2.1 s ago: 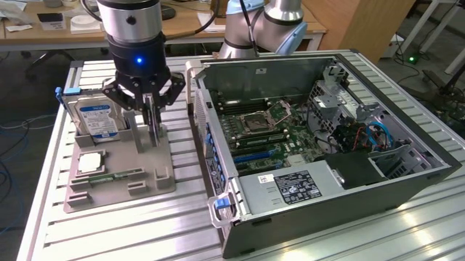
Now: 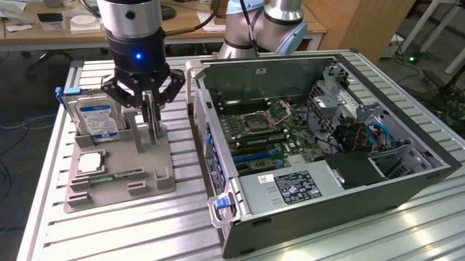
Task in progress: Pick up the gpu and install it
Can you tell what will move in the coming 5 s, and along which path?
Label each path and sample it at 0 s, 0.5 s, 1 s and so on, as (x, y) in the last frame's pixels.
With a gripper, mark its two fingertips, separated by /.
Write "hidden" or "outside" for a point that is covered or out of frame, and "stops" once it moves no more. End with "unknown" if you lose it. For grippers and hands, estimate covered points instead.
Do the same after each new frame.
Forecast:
graphics card: (151, 118) (151, 117) (151, 116) (151, 115) (150, 114) (150, 112) (150, 111) (150, 109) (149, 106) (149, 103) (148, 101)
gripper: (157, 119)/(147, 120) (157, 118)/(147, 119) (156, 117)/(147, 118) (156, 116)/(146, 117) (156, 115)/(146, 116) (156, 114)/(146, 115) (156, 112)/(146, 113) (155, 110)/(145, 111) (155, 108)/(145, 109) (155, 106)/(144, 107) (154, 103)/(144, 105)

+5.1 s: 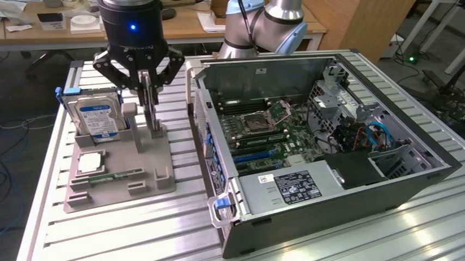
graphics card: (148, 100) (147, 97) (147, 94) (146, 91) (146, 87) (145, 84) (145, 81) (144, 78) (143, 74) stops
gripper: (154, 103)/(144, 104) (154, 101)/(143, 102) (153, 98)/(143, 99) (153, 95)/(142, 96) (153, 93)/(142, 94) (152, 90)/(141, 91) (152, 87)/(141, 88) (151, 84)/(140, 85) (151, 81)/(139, 82) stops

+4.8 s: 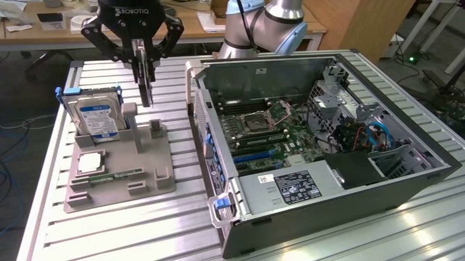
graphics card: (143, 73) (145, 73) (147, 73) (150, 73) (152, 73) (154, 73) (156, 73) (158, 72) (159, 72) (162, 72) (164, 72)
gripper: (151, 80)/(139, 81) (152, 80)/(141, 81) (155, 80)/(144, 81) (157, 79)/(146, 80) (159, 79)/(148, 80) (160, 79)/(149, 80) (162, 79)/(151, 80) (164, 79)/(153, 80) (165, 79)/(154, 80) (167, 79)/(156, 79) (169, 78)/(158, 79)

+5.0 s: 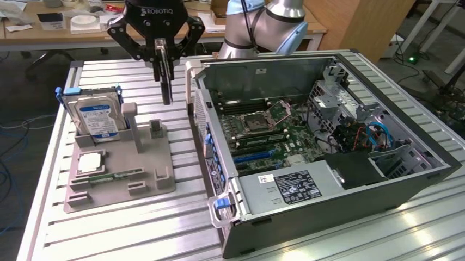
graphics card: (164, 72) (166, 71) (169, 71) (171, 71) (173, 71) (176, 71) (178, 70) (180, 70) (182, 70) (184, 70) (187, 70)
gripper: (169, 78)/(158, 79) (172, 78)/(161, 79) (174, 78)/(163, 79) (175, 78)/(165, 79) (177, 78)/(166, 79) (179, 78)/(169, 78) (182, 77)/(171, 78) (183, 77)/(173, 78) (185, 77)/(175, 78) (187, 77)/(177, 78) (189, 77)/(179, 78)

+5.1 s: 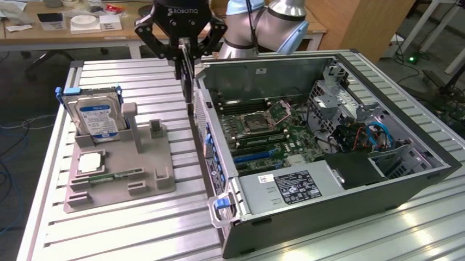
graphics card: (187, 70) (190, 70) (192, 70) (196, 70) (198, 70) (202, 69) (206, 69) (209, 69) (212, 69) (215, 69) (218, 69)
gripper: (189, 77)/(179, 78) (192, 77)/(181, 77) (194, 76)/(184, 77) (197, 76)/(187, 77) (200, 76)/(189, 77) (202, 76)/(192, 76) (206, 75)/(196, 76) (209, 75)/(199, 76) (212, 75)/(202, 76) (214, 75)/(204, 75) (217, 74)/(207, 75)

